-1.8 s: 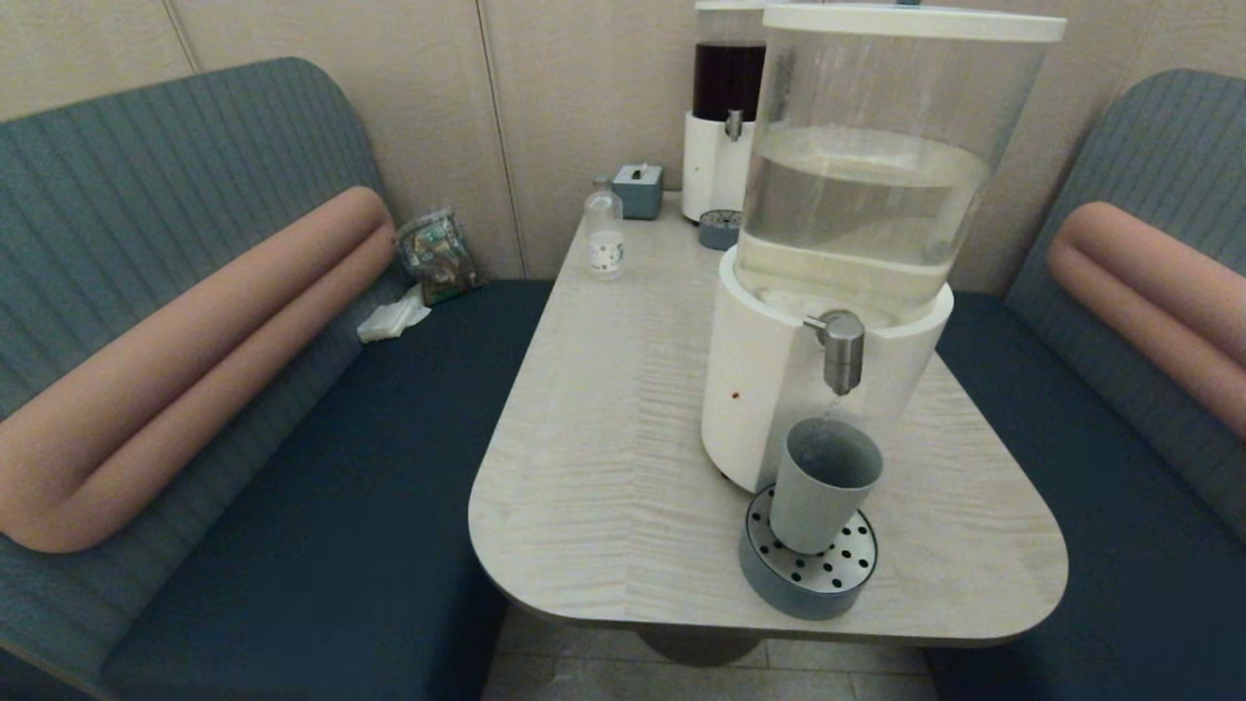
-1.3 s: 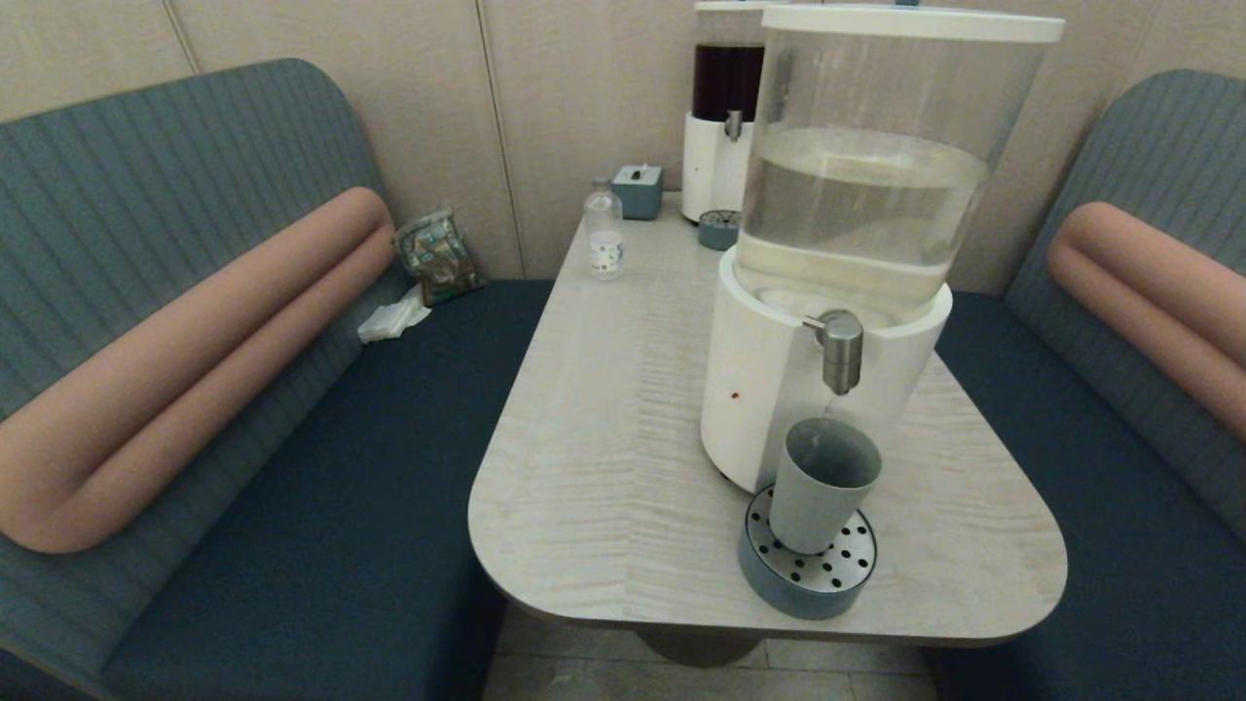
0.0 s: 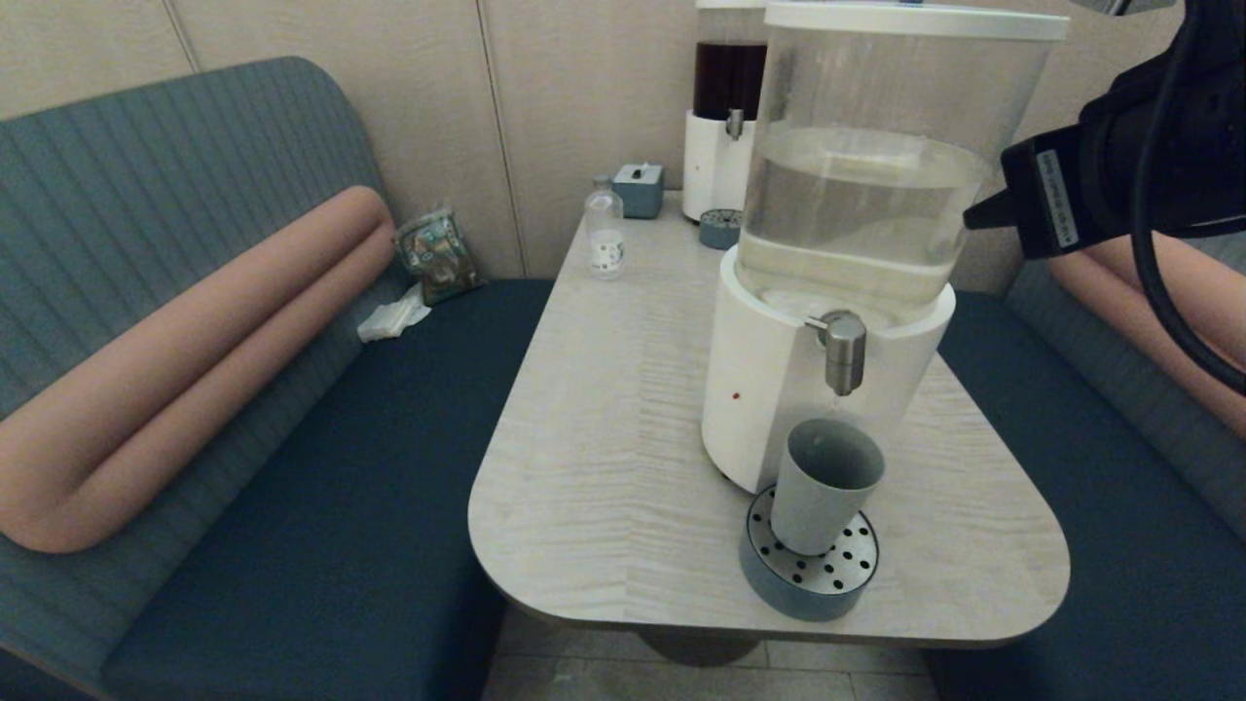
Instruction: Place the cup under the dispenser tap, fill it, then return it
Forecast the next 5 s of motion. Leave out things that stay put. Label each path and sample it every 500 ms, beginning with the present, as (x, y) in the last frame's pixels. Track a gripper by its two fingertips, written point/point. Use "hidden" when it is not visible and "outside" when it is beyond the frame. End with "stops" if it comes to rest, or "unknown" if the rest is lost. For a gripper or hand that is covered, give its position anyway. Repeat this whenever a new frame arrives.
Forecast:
robot's right gripper: (963, 211)/(966, 210) (873, 257)/(875, 256) (819, 308)/(821, 307) (789, 335)/(792, 334) (790, 324)/(792, 323) (783, 320)/(786, 319) (790, 322)/(792, 321) (791, 325)/(793, 323) (793, 327)/(795, 325) (811, 326)/(813, 325) (821, 323)/(823, 322)

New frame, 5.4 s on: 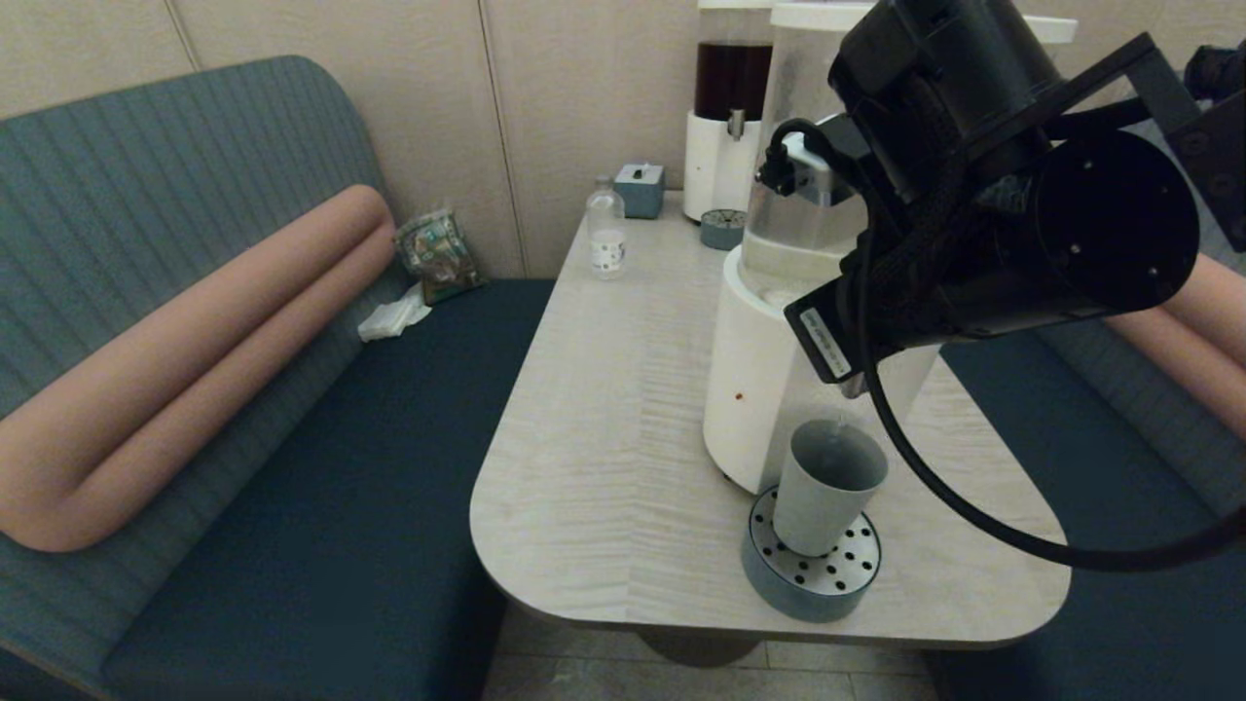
robot's right gripper: (830, 319)/(832, 318) (834, 319)/(837, 318) (820, 313)/(823, 312) (811, 261)/(814, 259) (896, 169)/(900, 168) (1173, 48)/(1176, 48) outside outside outside outside outside

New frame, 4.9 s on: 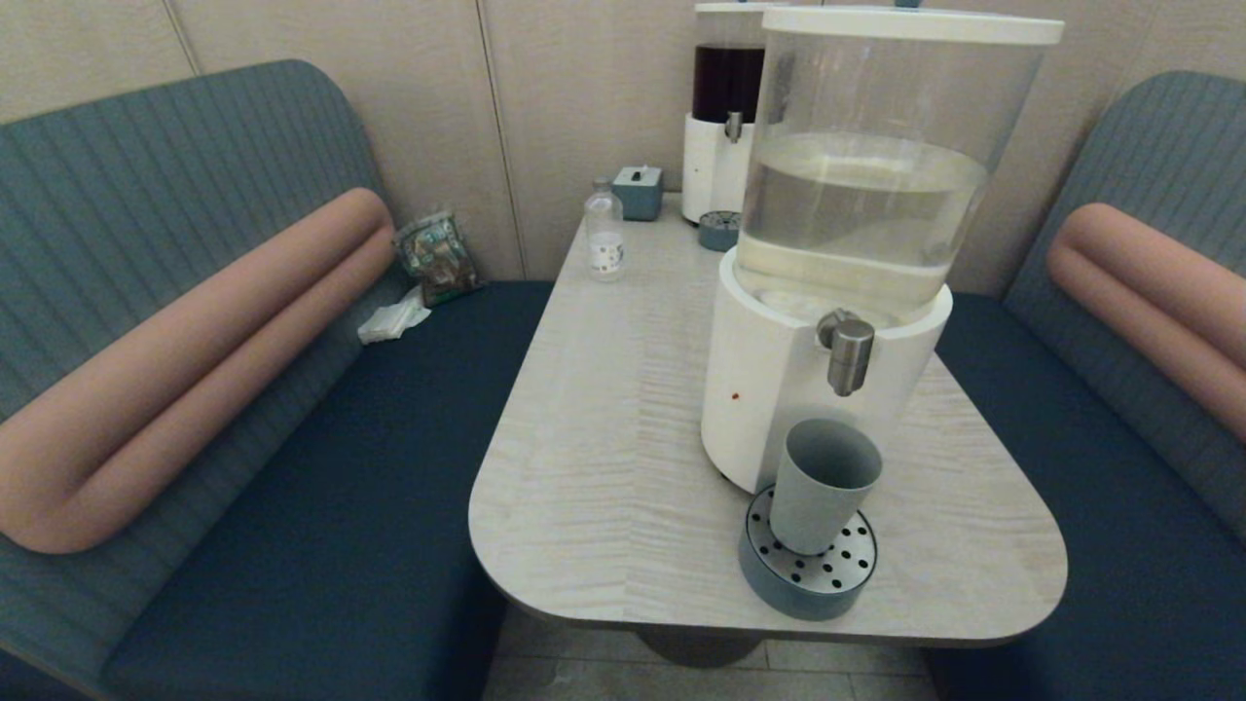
robot's left gripper: outside outside outside outside (336, 320)/(356, 327) (458, 386)/(496, 449) (608, 433)/(648, 528) (706, 442)/(759, 534) (742, 445)/(805, 532) (762, 444)/(827, 528) (785, 431)/(853, 514)

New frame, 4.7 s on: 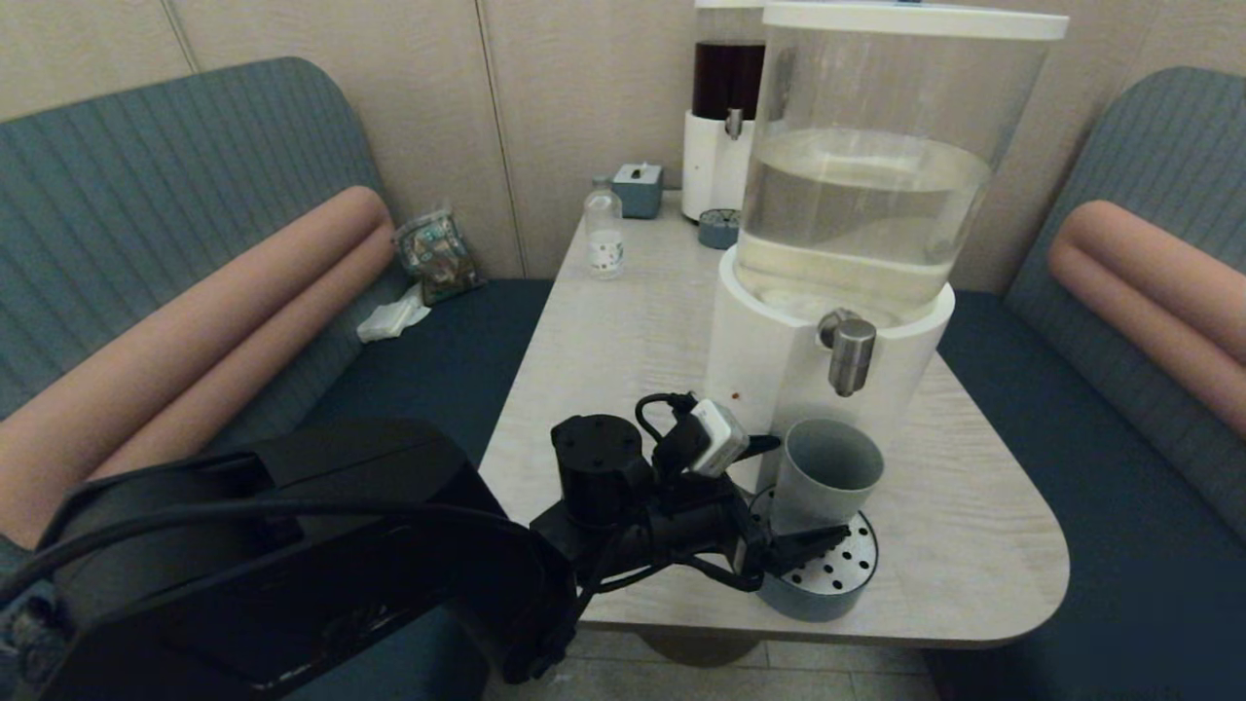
grey-green cup: (825, 485) (825, 485) (822, 481) (818, 478) (788, 469) (713, 439) (648, 413) (609, 398) (570, 384) (555, 380) (554, 385)
robot's left gripper: (777, 439)/(843, 525) (795, 427)/(865, 509) (812, 425)/(883, 503) (828, 433)/(878, 486) (817, 440)/(869, 495) (753, 419)/(806, 467) (645, 366)/(691, 397) (576, 339)/(615, 357) (557, 351)/(599, 369) (550, 352)/(601, 372) (538, 374)/(594, 395)

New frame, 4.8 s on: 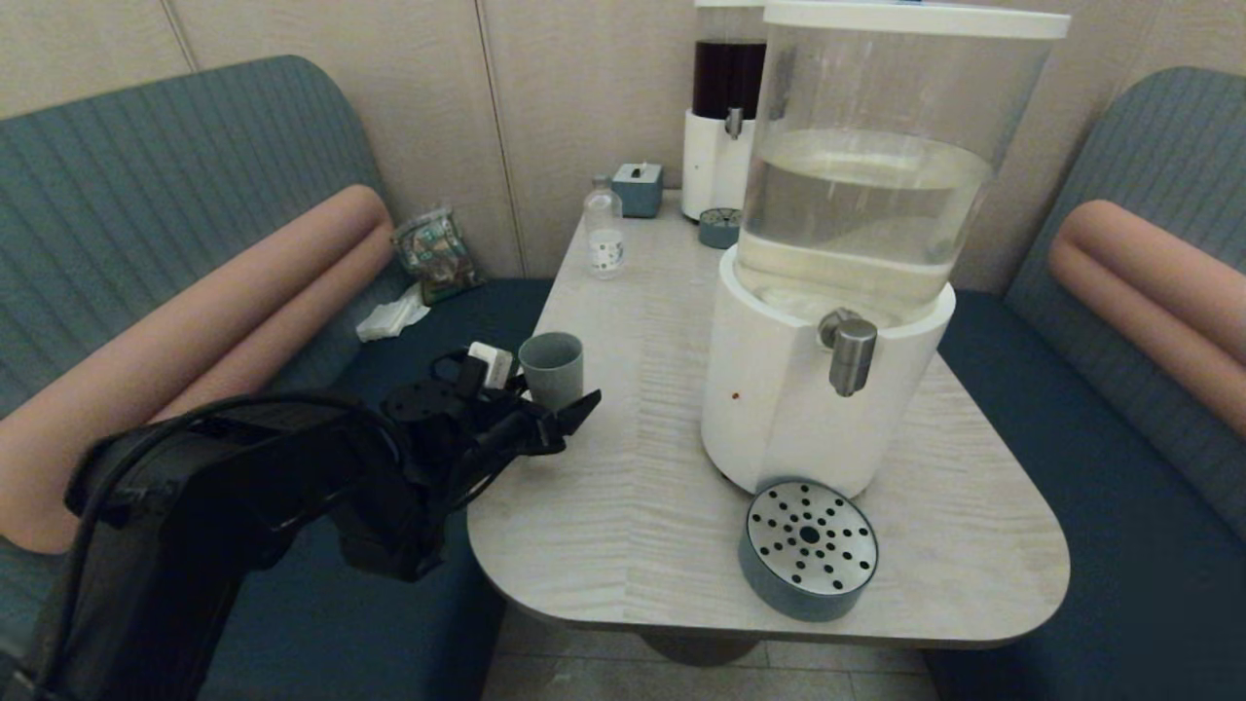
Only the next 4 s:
robot's left gripper: (544, 369)/(598, 390) (523, 380)/(583, 404) (510, 380)/(573, 404) (467, 384)/(538, 415) (323, 317)/(371, 333) outside outside outside outside

